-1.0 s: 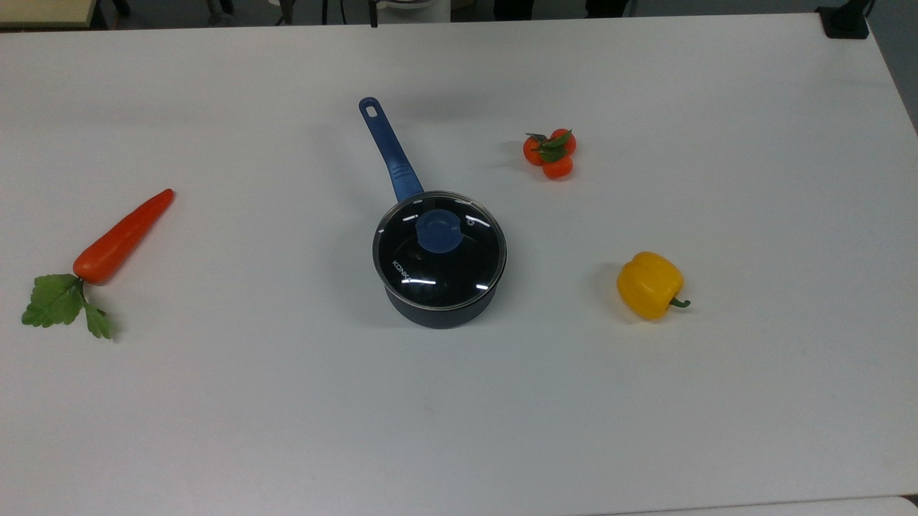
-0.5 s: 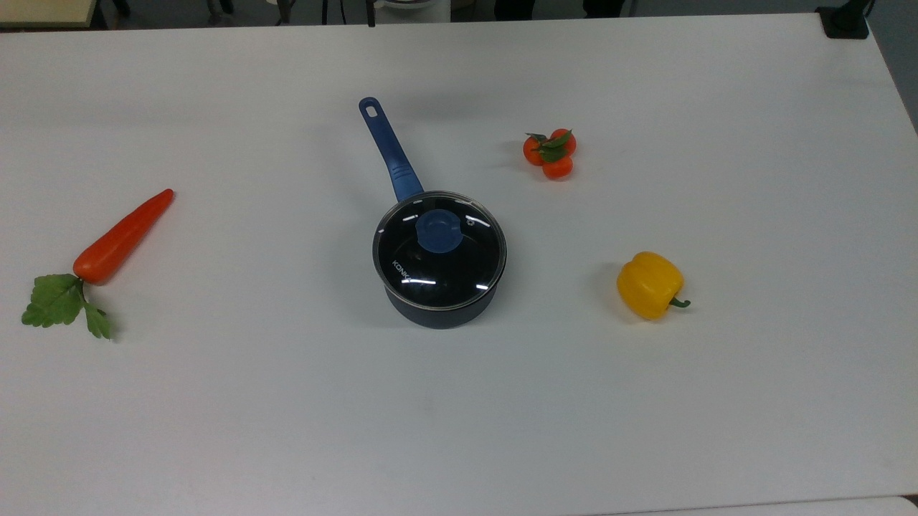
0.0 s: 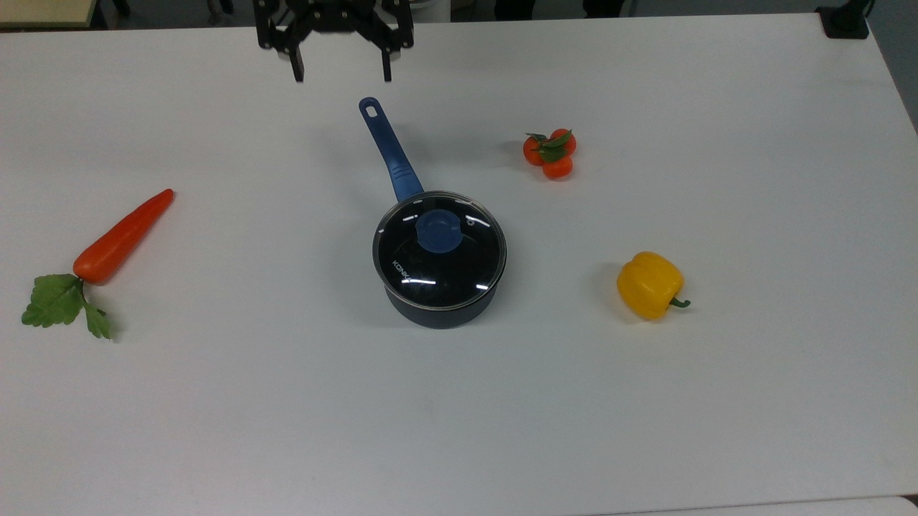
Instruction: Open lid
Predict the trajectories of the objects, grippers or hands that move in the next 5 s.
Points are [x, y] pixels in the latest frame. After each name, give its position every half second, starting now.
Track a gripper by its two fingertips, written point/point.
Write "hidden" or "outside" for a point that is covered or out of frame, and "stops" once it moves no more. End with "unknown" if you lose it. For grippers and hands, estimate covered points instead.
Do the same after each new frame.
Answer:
glass lid with blue knob: [439, 249] [439, 249] [439, 249] [439, 249] [439, 249] [439, 249] [439, 249] [439, 235] [375, 197] [275, 182] [257, 192]
gripper: [304, 79]/[384, 79] [378, 184]/[454, 175] [402, 224]/[473, 213] [403, 230]/[472, 221] [409, 236]/[466, 229] [412, 237]/[464, 231] [414, 238]/[463, 231] [421, 232]/[465, 226] [368, 172]/[416, 169] [227, 151]/[272, 155] [237, 179]/[276, 183]

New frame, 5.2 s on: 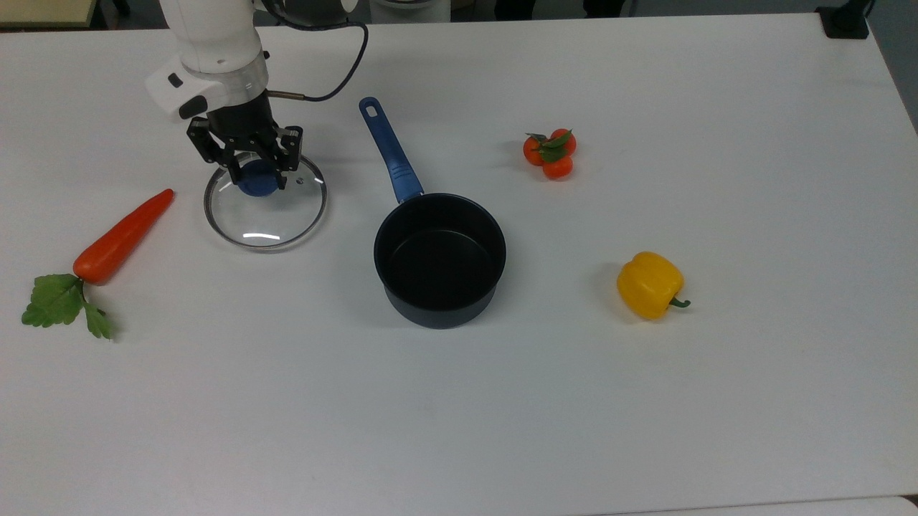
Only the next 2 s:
gripper: [241, 179]/[280, 183] [253, 183]/[291, 186] [239, 178]/[298, 184] [214, 133]/[280, 143] [270, 49]/[348, 55]

